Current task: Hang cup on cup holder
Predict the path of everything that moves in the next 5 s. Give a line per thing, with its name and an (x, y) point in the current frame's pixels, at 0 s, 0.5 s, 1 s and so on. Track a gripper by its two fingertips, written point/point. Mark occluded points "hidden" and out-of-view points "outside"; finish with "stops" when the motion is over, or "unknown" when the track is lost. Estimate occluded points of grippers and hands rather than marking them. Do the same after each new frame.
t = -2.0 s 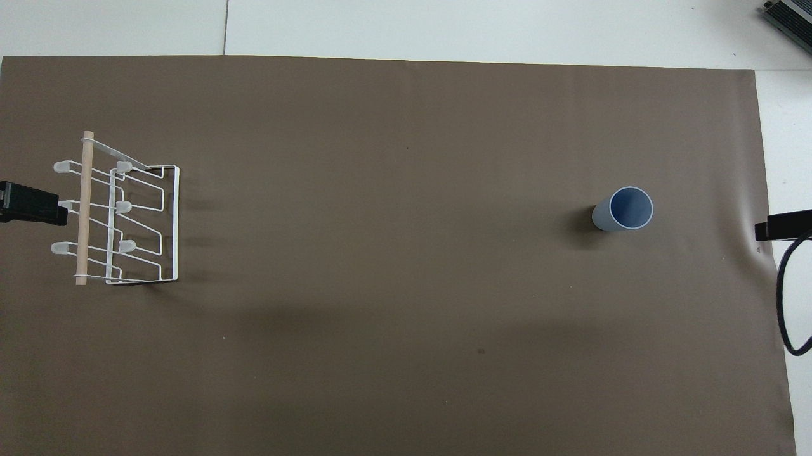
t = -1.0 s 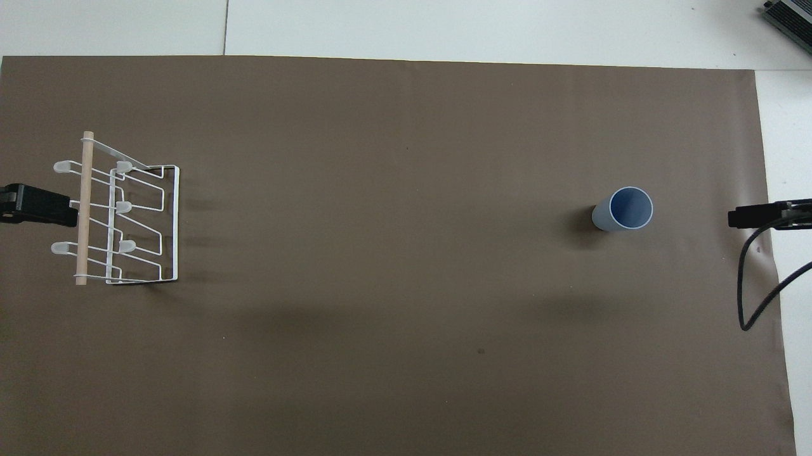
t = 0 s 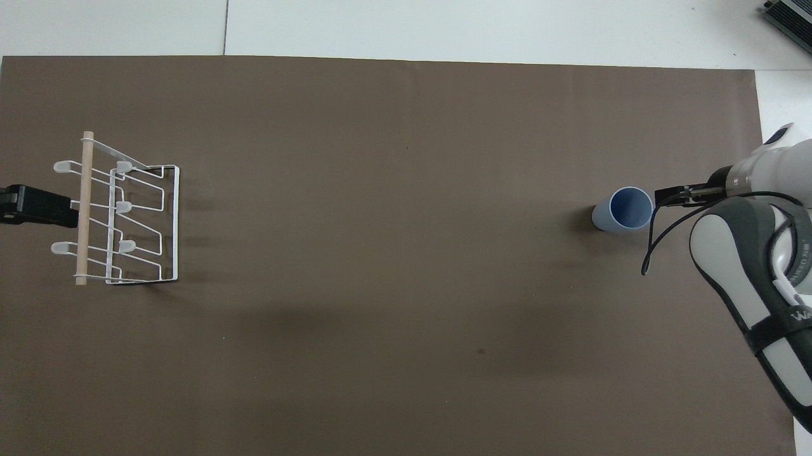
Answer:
blue plastic cup: (623, 209) (623, 209) (623, 209) (623, 209) (623, 209) (623, 209) (625, 213) (627, 214) (629, 212) (642, 207) (617, 214)
robot's left gripper: (70, 218)/outside (91, 220)/(16, 218) (86, 220)/(12, 218) (94, 223)/(20, 221) (99, 227)/(26, 230) (109, 232)/(38, 239) (109, 230)/(38, 238) (121, 218)/(57, 240) (138, 201)/(85, 246) (152, 161)/(136, 231) (173, 149)/(179, 228)
robot's right gripper: (698, 203)/(649, 206) (687, 211)/(639, 214) (681, 216)/(634, 219) (679, 218)/(633, 221) (669, 214)/(625, 216) (661, 215)/(630, 215) (647, 215)/(641, 215) (645, 214)/(642, 214) (660, 202)/(657, 202) (664, 206)/(661, 207) (643, 213)/(640, 213)

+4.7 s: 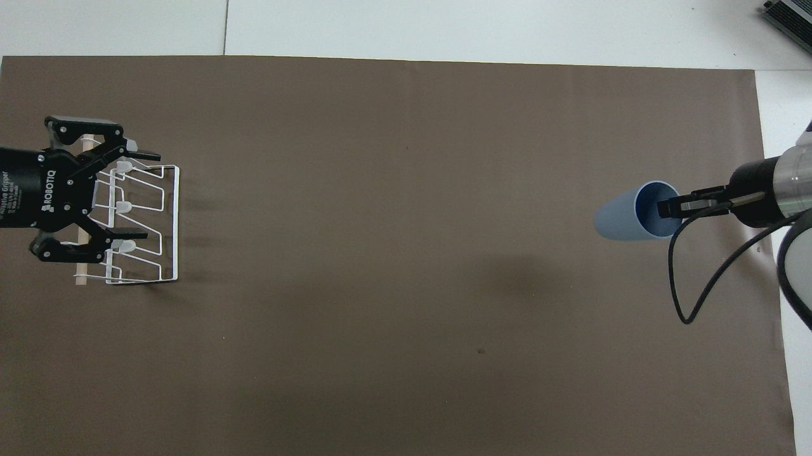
blue plastic cup: (639, 212) (598, 215) (588, 213) (489, 196) (398, 182) (379, 189) (379, 187) (378, 190) (379, 193) (383, 196) (382, 199)
robot's left gripper: (163, 154)/(160, 228) (193, 156)/(198, 236) (250, 176)/(250, 256) (313, 177)/(316, 257) (333, 154)/(343, 230) (310, 127)/(325, 205) (334, 137)/(344, 217) (339, 142)/(348, 221) (355, 159)/(360, 220) (356, 164)/(360, 221) (356, 167)/(359, 225)
robot's right gripper: (657, 214)/(654, 214) (622, 209)/(619, 210) (576, 201)/(573, 201) (484, 190)/(481, 189) (427, 186)/(424, 185) (412, 192)/(409, 191) (411, 194)/(407, 193) (409, 198)/(406, 197) (413, 199)/(410, 198) (413, 202)/(410, 201) (421, 214)/(397, 207)

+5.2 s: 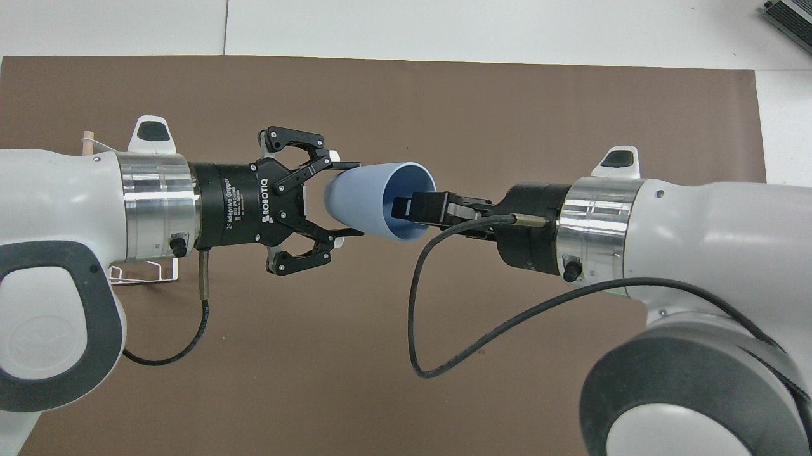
blue plastic cup: (382, 200) (342, 204) (329, 204) (217, 198) (143, 175) (97, 142) (89, 128) (90, 130) (106, 143) (118, 154) (145, 172)
robot's left gripper: (353, 170)/(356, 227) (321, 171)/(322, 225) (270, 177)/(262, 227) (184, 158)/(168, 203) (89, 115)/(62, 154) (72, 86)/(36, 118) (66, 86)/(28, 116) (75, 96)/(38, 124) (90, 110)/(54, 137) (103, 122)/(67, 147) (115, 122)/(67, 156)
robot's right gripper: (432, 216)/(392, 205) (445, 215)/(395, 200) (488, 187)/(440, 179) (564, 162)/(507, 176) (641, 176)/(579, 193) (705, 211)/(641, 224) (745, 225)/(680, 233) (759, 231)/(695, 235) (766, 221)/(701, 225) (782, 221)/(713, 225) (782, 226)/(713, 225)

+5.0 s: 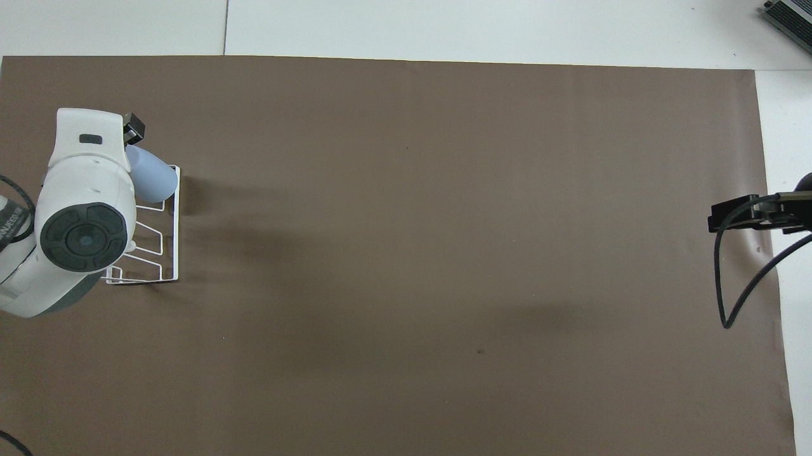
robot's left gripper: (115, 122)/(68, 156) (124, 125)/(81, 161) (140, 115)/(103, 155) (146, 135)/(100, 169) (133, 199)/(68, 210) (138, 224)/(72, 227) (114, 218)/(41, 220) (120, 216)/(49, 213) (126, 218)/(55, 214) (116, 213)/(43, 209) (116, 215)/(43, 211)
robot's right gripper: (782, 226)/(713, 224) (794, 229)/(725, 225) (800, 229)/(729, 225) (801, 229)/(731, 225) (800, 229)/(730, 225) (789, 228)/(721, 224) stops

